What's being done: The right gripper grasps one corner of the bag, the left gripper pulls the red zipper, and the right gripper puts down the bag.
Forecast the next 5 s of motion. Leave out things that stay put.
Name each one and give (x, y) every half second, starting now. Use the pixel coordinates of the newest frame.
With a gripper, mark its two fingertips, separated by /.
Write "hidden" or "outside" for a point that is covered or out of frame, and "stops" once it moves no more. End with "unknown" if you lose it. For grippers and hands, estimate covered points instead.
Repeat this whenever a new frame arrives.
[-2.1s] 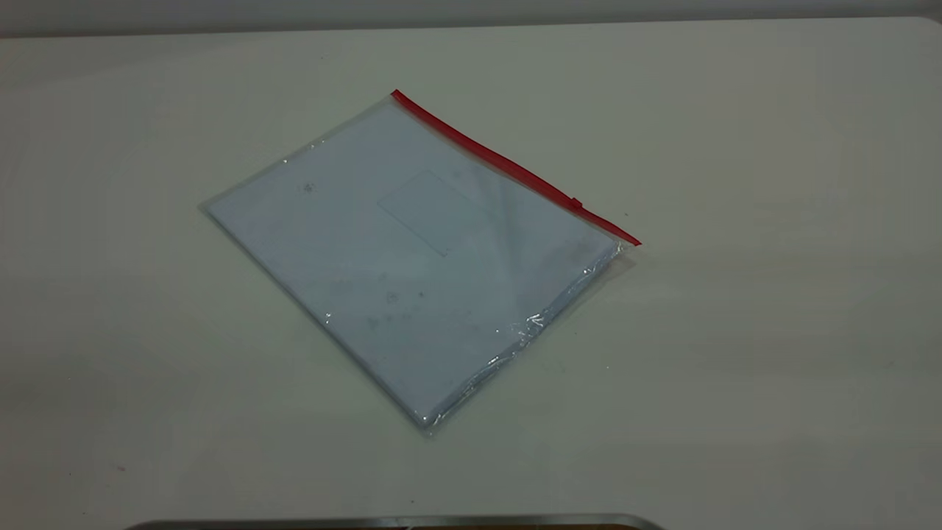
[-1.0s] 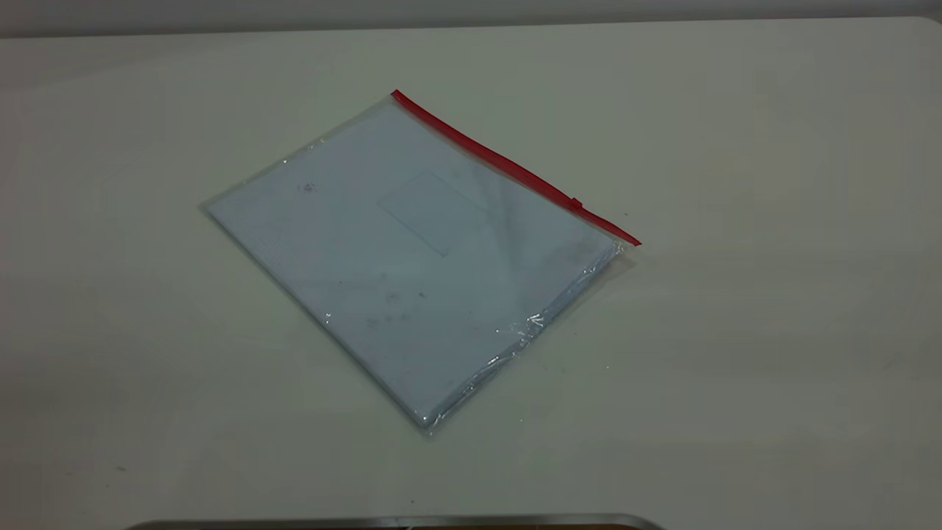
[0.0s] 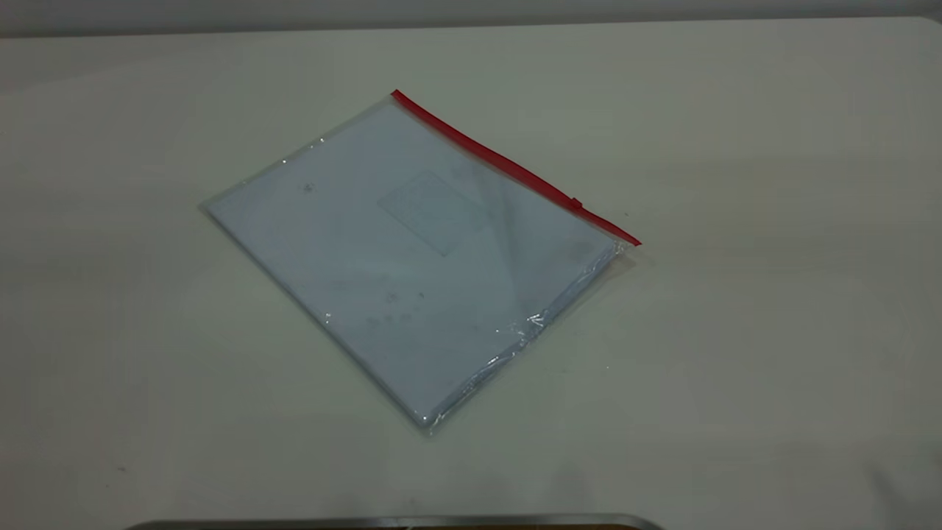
clear document bag with red zipper: (418, 252) (418, 252) (418, 252) (418, 252) (414, 250) (402, 266) (400, 270) (412, 234) (411, 232) (406, 234) (400, 231)
robot's left gripper: outside outside outside outside outside outside outside outside (428, 31)/(452, 42) (469, 65)/(483, 74) (475, 75)/(487, 82)
robot's right gripper: outside (888, 87)/outside (725, 180)/(765, 204) (664, 222)/(693, 248) (583, 242)/(613, 261) (575, 230)/(577, 232) (664, 256)/(666, 256) (535, 109)/(536, 108) (526, 107)/(528, 107) (517, 113)/(518, 112) (512, 108)/(513, 107)

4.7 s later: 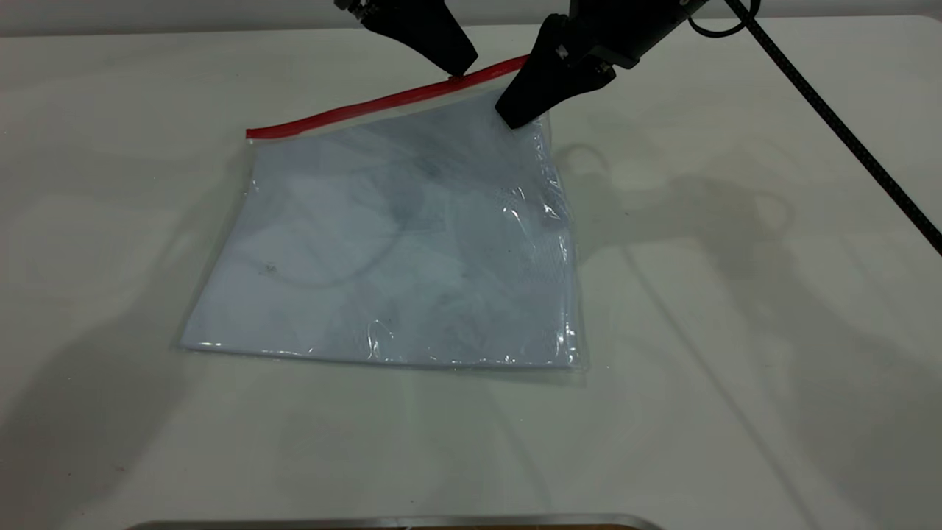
clear document bag with red zipper: (403, 233) (399, 229) (394, 226) (390, 224) (389, 225) (389, 225) (392, 220) (425, 204) (471, 186) (504, 167) (520, 147)
robot's left gripper: (474, 65)/(488, 73) (476, 79)/(487, 85) (480, 79)/(487, 83) (482, 68)/(487, 71) (472, 75)/(485, 80) (474, 81)/(480, 83) (475, 83)/(477, 84) (482, 60)/(484, 61) (456, 63)/(458, 65) (410, 102)/(412, 103) (355, 109)/(357, 110)
robot's right gripper: (514, 111)/(516, 110) (509, 103)/(511, 102) (509, 101)/(510, 100) (507, 100)/(508, 99) (504, 101)/(506, 100) (504, 100)/(505, 100) (507, 97)/(508, 96) (538, 52)/(539, 52) (555, 6)/(556, 6) outside outside

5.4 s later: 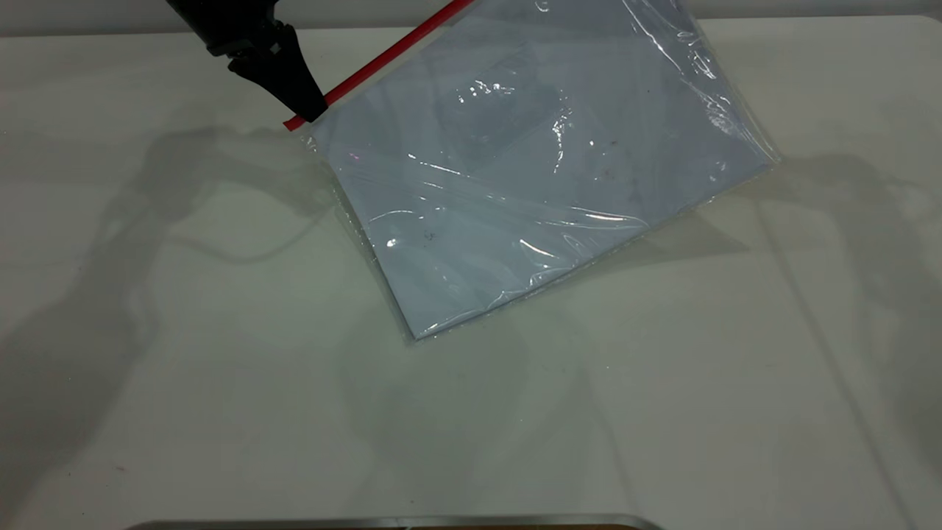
clear document bag with red zipper: (528, 132) (508, 170) (488, 208) (471, 241) (462, 253) stops
robot's left gripper: (329, 120)/(332, 121) (307, 119)/(313, 122) outside outside outside outside outside outside outside outside outside
robot's right gripper: outside outside (647, 20)/(649, 21) (592, 113)/(594, 118) (683, 81)/(711, 73) outside outside outside outside outside outside

